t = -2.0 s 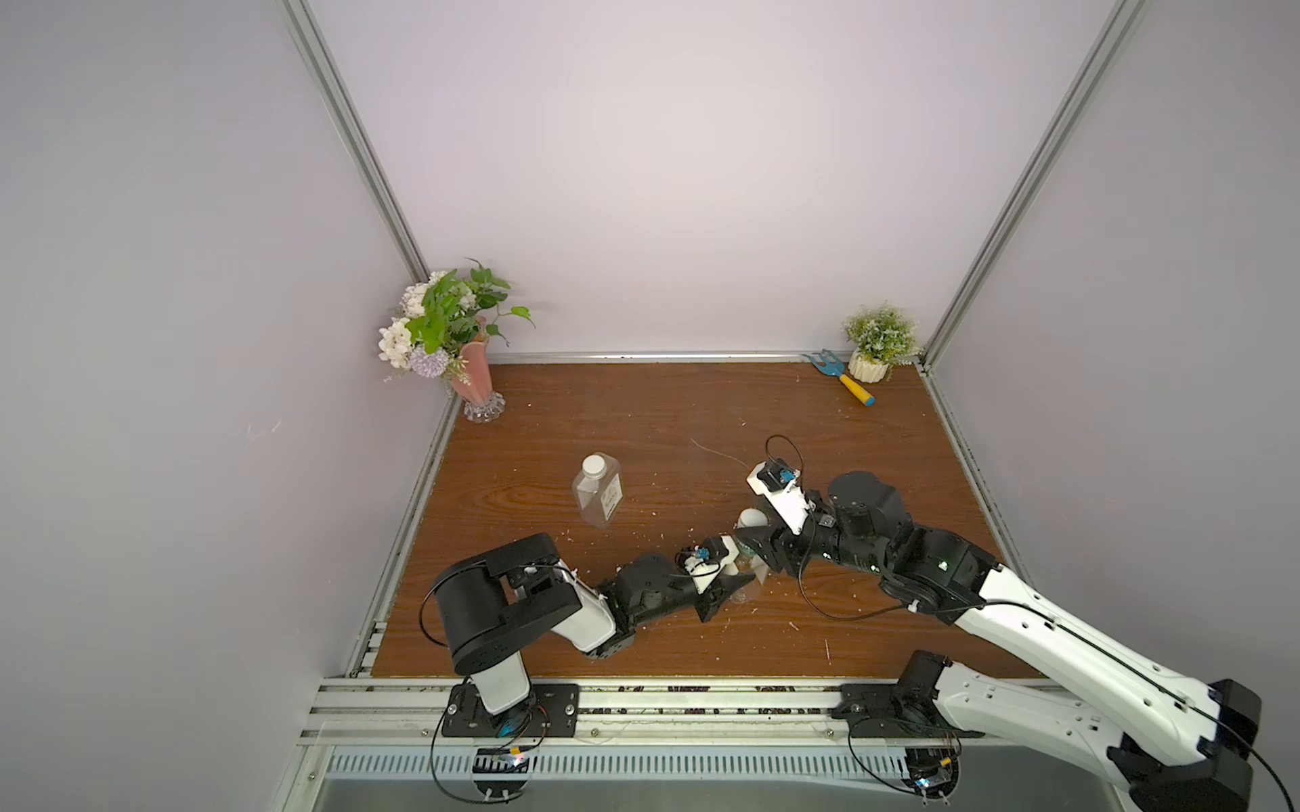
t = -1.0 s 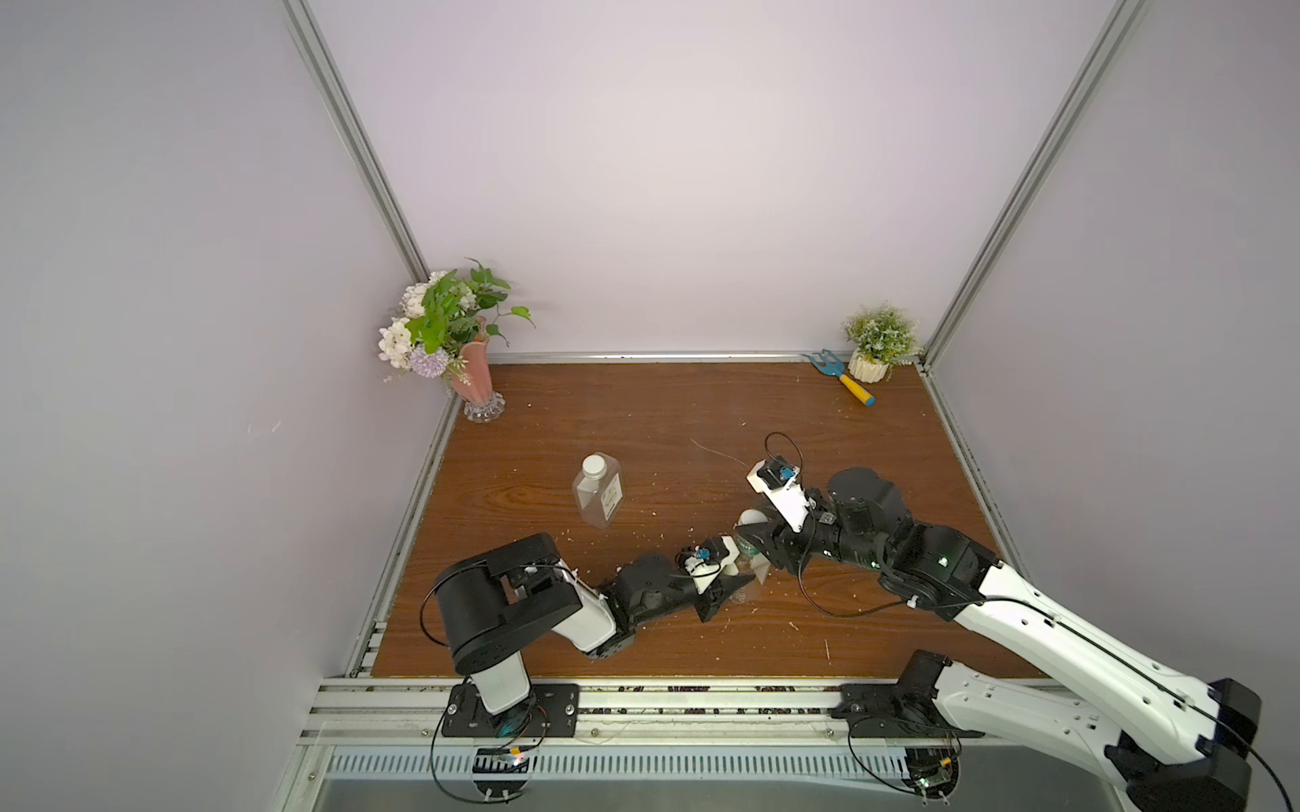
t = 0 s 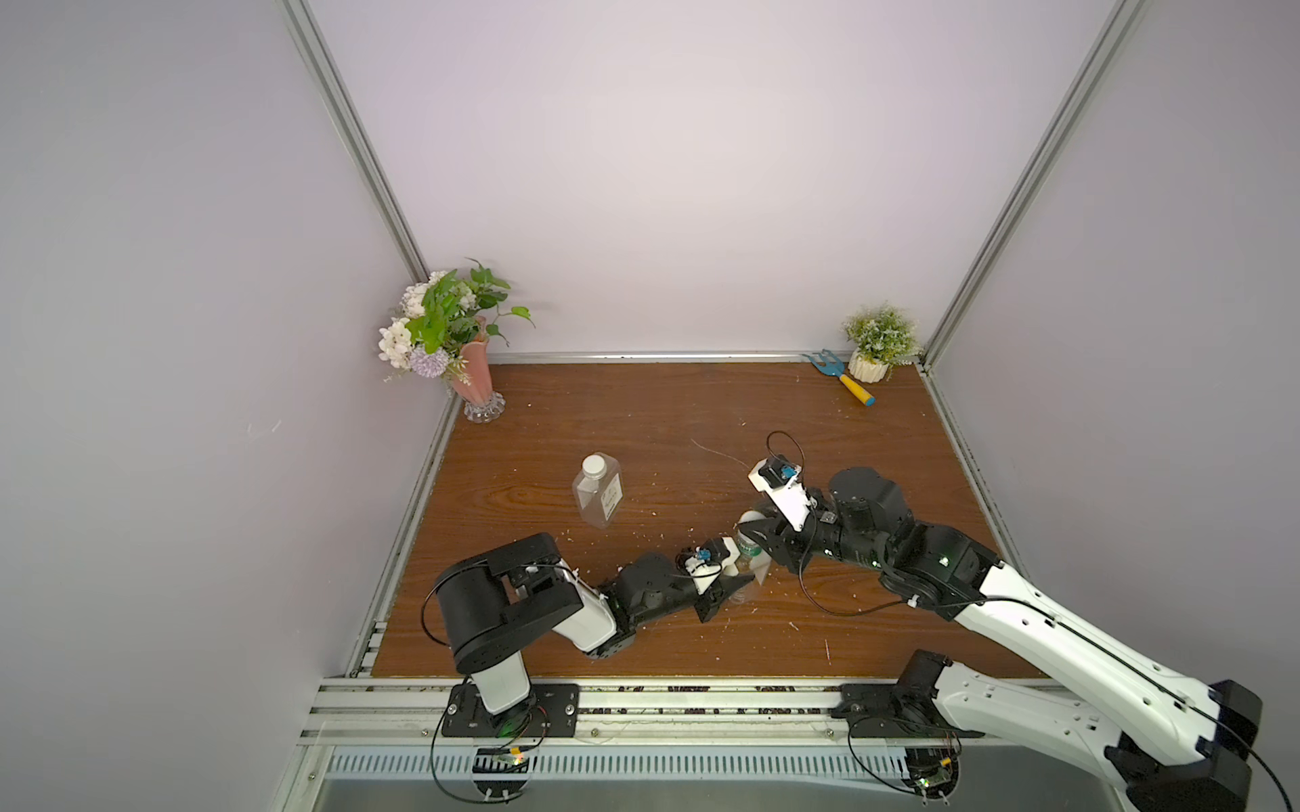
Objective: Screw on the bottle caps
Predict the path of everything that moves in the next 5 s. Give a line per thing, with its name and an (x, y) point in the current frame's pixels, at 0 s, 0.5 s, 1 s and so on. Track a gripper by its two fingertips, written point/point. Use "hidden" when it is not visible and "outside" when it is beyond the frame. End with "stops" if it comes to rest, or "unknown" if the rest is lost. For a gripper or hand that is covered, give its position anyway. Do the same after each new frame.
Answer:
clear plastic bottle with green label: (747, 562) (742, 555) (736, 547) (732, 539) (730, 530) (730, 526) (739, 532) (755, 553) (760, 566) stops
white bottle cap: (752, 522) (748, 516) (745, 510) (744, 503) (745, 494) (743, 490) (746, 497) (758, 514) stops
robot's left gripper: (742, 558)/(750, 572) (736, 555)/(744, 568) (731, 547)/(741, 560) (727, 534)/(738, 545) (726, 524)/(738, 535) (728, 522)/(740, 532) (736, 528)/(747, 539) (755, 552)/(762, 568) (757, 561)/(763, 577) stops
robot's right gripper: (740, 525)/(753, 509) (738, 517)/(751, 503) (733, 511)/(748, 500) (732, 501)/(750, 494) (727, 489)/(747, 486) (728, 484)/(753, 481) (751, 448)/(783, 437) (748, 506)/(765, 475) (743, 525)/(756, 493) stops

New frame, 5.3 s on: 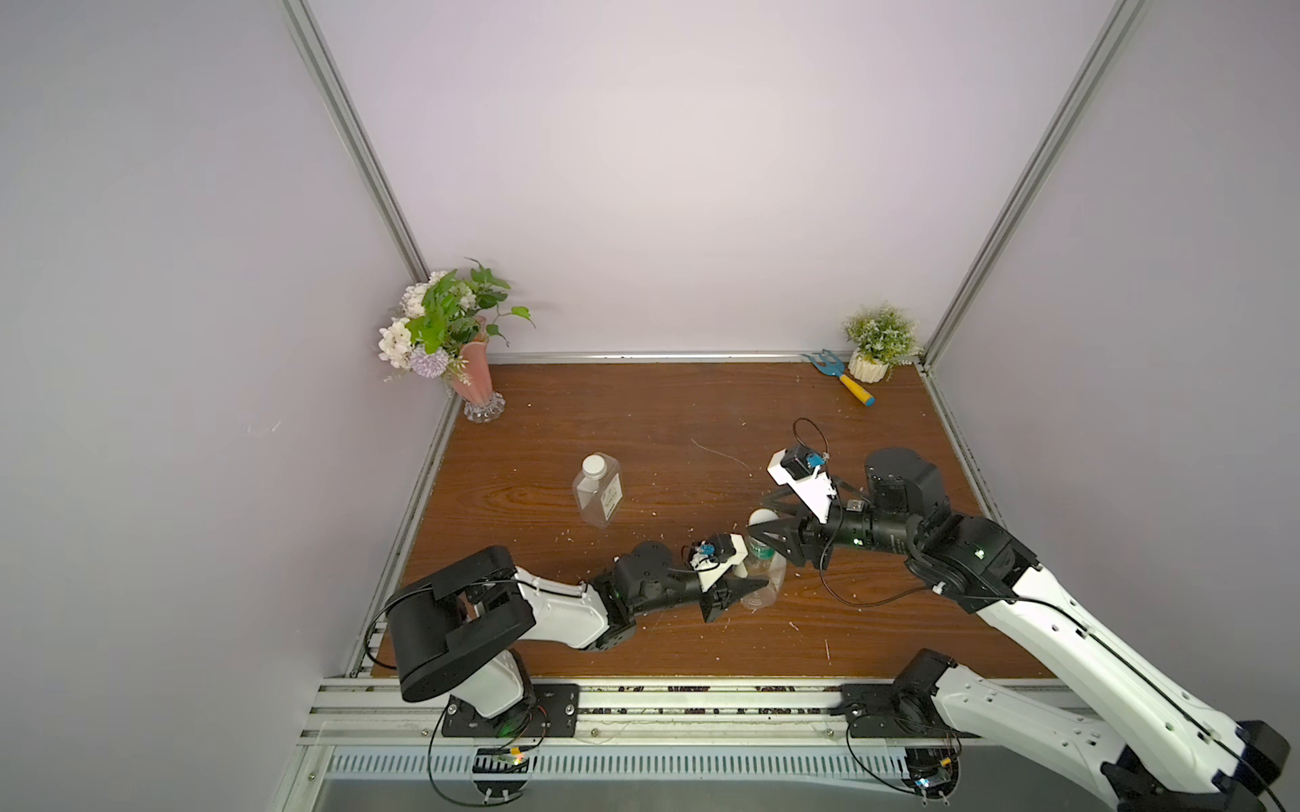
clear plastic bottle with green label: (762, 568) (760, 567) (759, 562) (750, 544) (737, 533) (730, 527) (725, 519) (723, 514) (740, 519) (758, 539) (762, 544)
white bottle cap: (762, 522) (762, 520) (761, 518) (756, 506) (747, 495) (743, 490) (736, 482) (730, 470) (742, 480) (757, 496) (759, 500)
robot's left gripper: (758, 563)/(763, 579) (758, 563)/(763, 579) (752, 556)/(759, 571) (742, 542)/(750, 556) (730, 527)/(740, 540) (722, 522)/(733, 533) (716, 515)/(728, 525) (725, 503)/(737, 512) (739, 513)/(749, 524) (755, 537)/(763, 551) (759, 545)/(766, 560)
robot's right gripper: (749, 528)/(761, 501) (751, 524)/(760, 504) (751, 522)/(760, 504) (748, 509)/(759, 493) (731, 502)/(746, 489) (727, 495)/(745, 489) (719, 485)/(741, 483) (710, 492)/(745, 483) (753, 487)/(784, 459) (734, 508)/(748, 473) (735, 510)/(745, 480)

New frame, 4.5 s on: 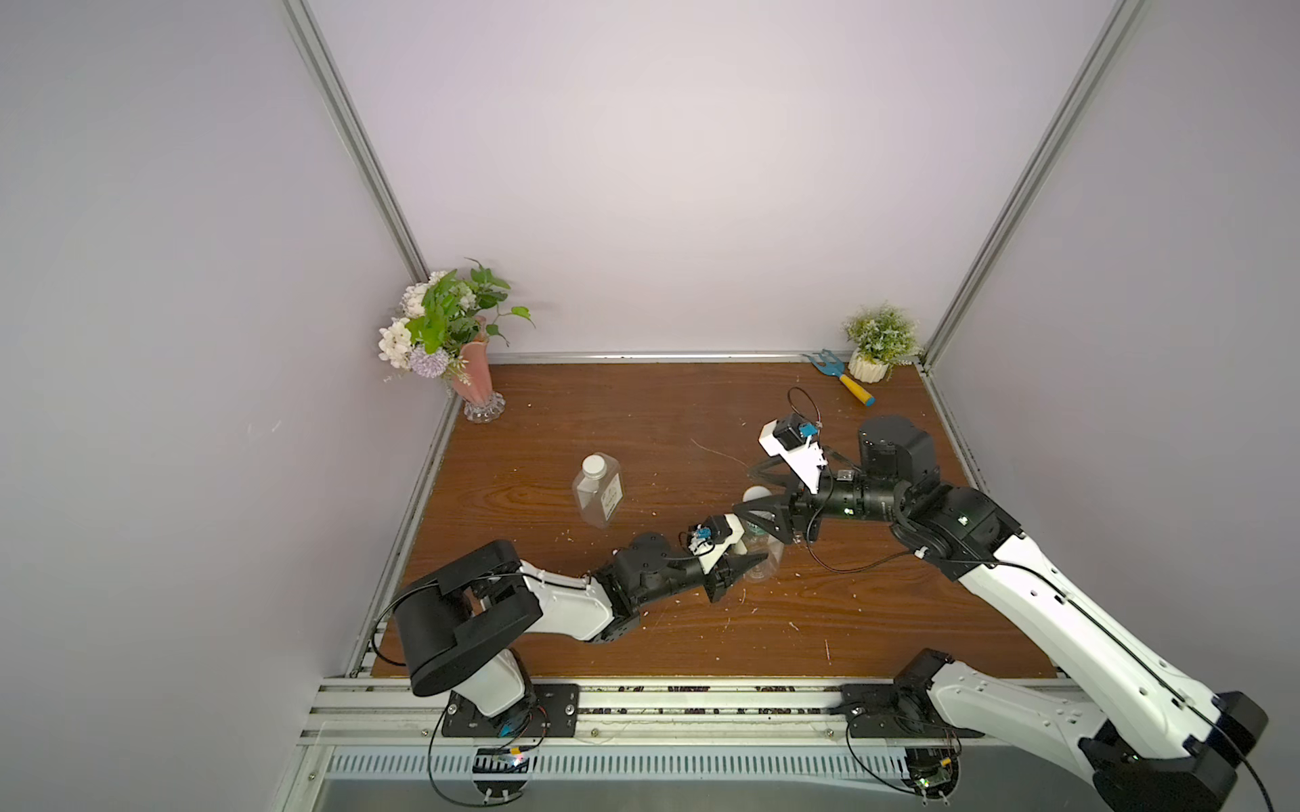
clear plastic bottle with green label: (760, 540) (763, 544) (764, 548) (764, 548) (754, 536) (742, 527) (735, 518) (735, 516) (750, 525) (763, 541) (765, 544)
robot's left gripper: (756, 537)/(763, 552) (759, 545)/(766, 560) (758, 543)/(765, 558) (757, 544)/(764, 558) (748, 531)/(756, 545) (741, 518)/(751, 529) (731, 509)/(742, 518) (738, 506)/(749, 517) (747, 517)/(756, 530) (760, 538)/(766, 552) (761, 542)/(768, 557)
robot's right gripper: (734, 508)/(748, 474) (735, 510)/(745, 481) (738, 507)/(747, 484) (742, 508)/(749, 489) (740, 497)/(750, 480) (732, 485)/(748, 474) (725, 471)/(747, 469) (722, 465)/(755, 457) (740, 464)/(773, 440) (734, 486)/(746, 462) (736, 492)/(743, 473)

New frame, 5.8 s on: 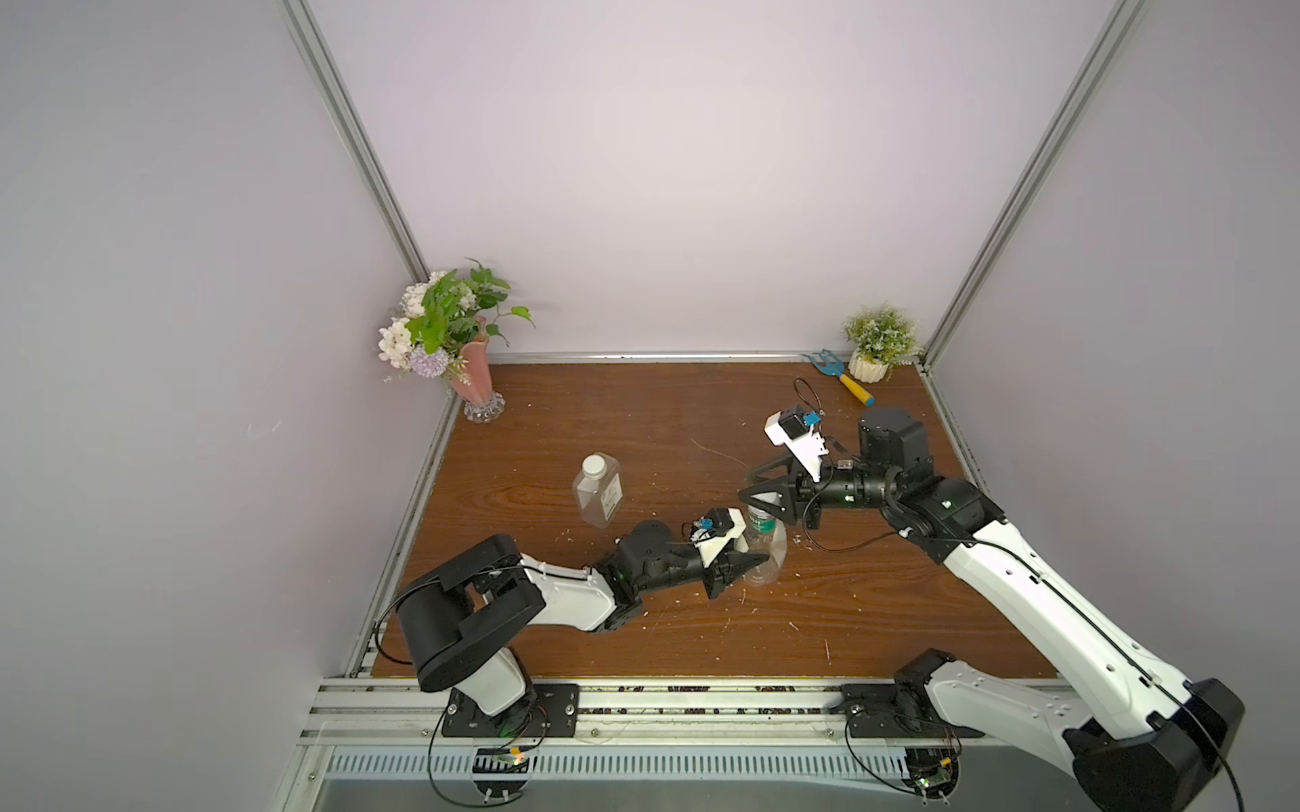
clear plastic bottle with green label: (764, 544) (759, 541) (745, 527) (730, 514) (737, 511) (758, 524) (769, 536) (773, 540) (775, 542) (776, 541) (771, 530)
white bottle cap: (764, 501) (762, 498) (752, 486) (741, 474) (742, 473) (754, 484) (763, 492) stops
robot's left gripper: (758, 538)/(764, 552) (754, 538)/(760, 552) (743, 519)/(751, 532) (735, 506)/(745, 516) (735, 503)/(745, 513) (754, 520)/(761, 532) (767, 530)/(773, 544) (768, 533)/(773, 547) (768, 535)/(773, 548) (770, 535)/(775, 549) (767, 520)/(773, 532)
robot's right gripper: (740, 494)/(746, 479) (740, 497)/(746, 482) (728, 481)/(743, 470) (722, 460)/(739, 459) (721, 454)/(750, 454) (745, 440)/(773, 419) (733, 494)/(741, 472) (739, 494)/(746, 475) (741, 493)/(748, 476) (744, 491)/(751, 475) (742, 477)/(753, 463)

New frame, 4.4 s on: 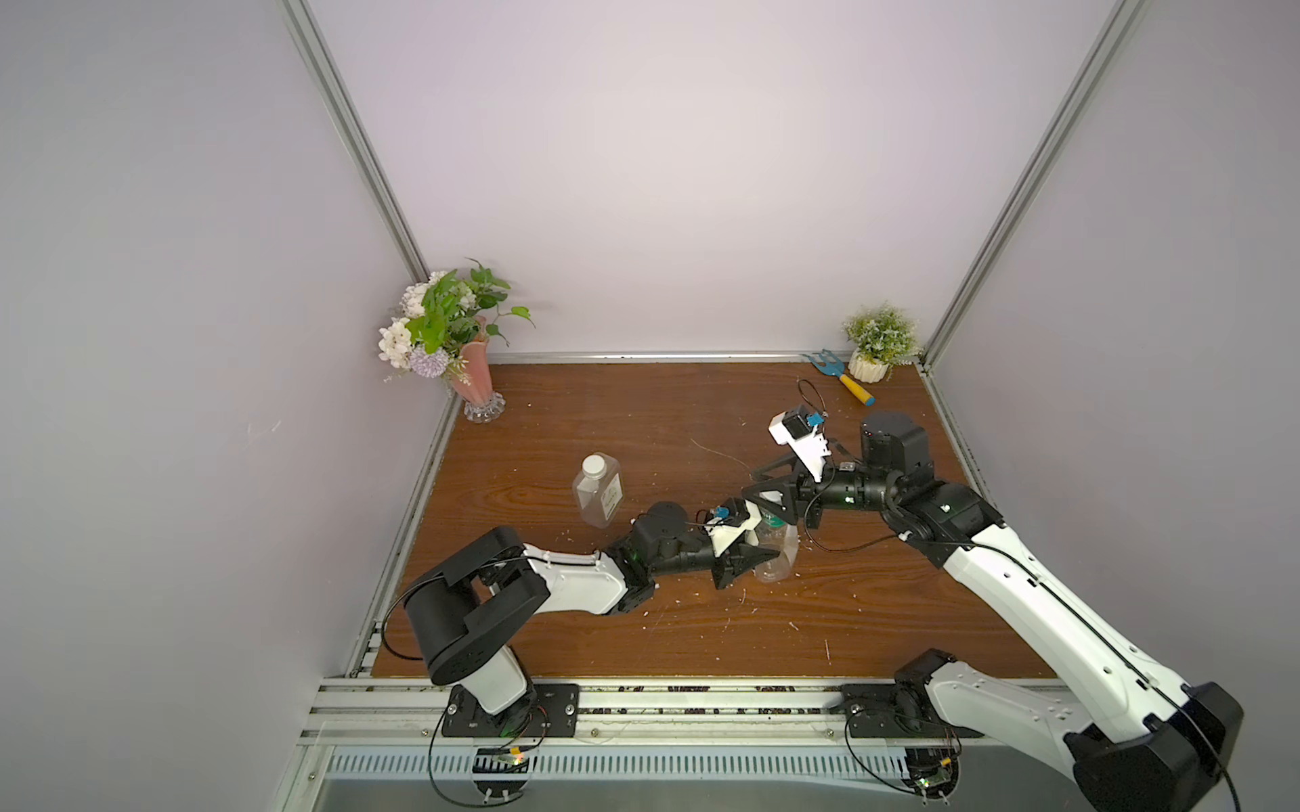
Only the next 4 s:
clear plastic bottle with green label: (776, 542) (774, 537) (762, 515) (745, 507) (733, 509) (721, 511) stops
white bottle cap: (772, 495) (771, 491) (763, 474) (754, 467) (740, 472) (726, 478) stops
robot's left gripper: (769, 535)/(774, 548) (768, 528)/(774, 541) (757, 505)/(766, 516) (747, 499)/(757, 509) (736, 498)/(745, 507) (711, 510)/(722, 518) (695, 496)/(729, 522) (634, 462)/(689, 476) (477, 479)/(530, 458)
robot's right gripper: (743, 492)/(751, 476) (745, 484)/(754, 469) (734, 462)/(753, 453) (726, 460)/(758, 447) (749, 447)/(790, 427) (782, 451)/(826, 442) (828, 441)/(877, 448) (870, 461)/(922, 477) (865, 479)/(918, 491)

